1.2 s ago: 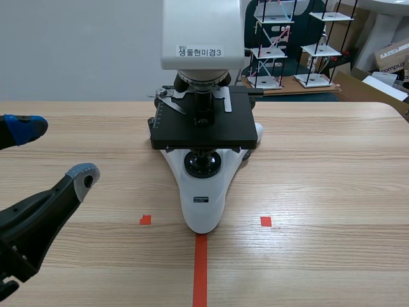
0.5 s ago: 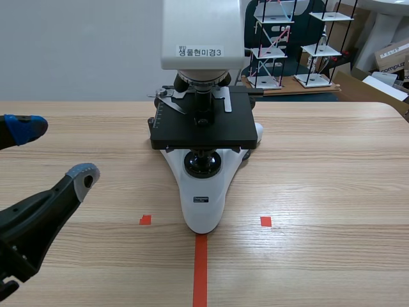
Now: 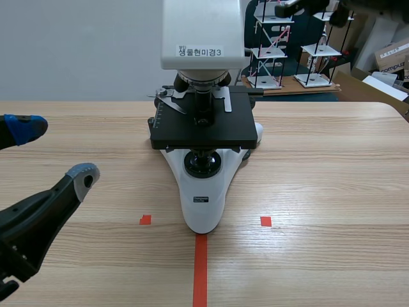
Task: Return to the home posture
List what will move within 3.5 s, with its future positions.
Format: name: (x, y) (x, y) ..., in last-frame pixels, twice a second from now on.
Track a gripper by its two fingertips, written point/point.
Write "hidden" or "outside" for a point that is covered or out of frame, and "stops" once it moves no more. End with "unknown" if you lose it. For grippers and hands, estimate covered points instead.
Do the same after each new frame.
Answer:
right gripper: outside outside (363, 122)/(309, 163) (366, 117)/(311, 165) stops

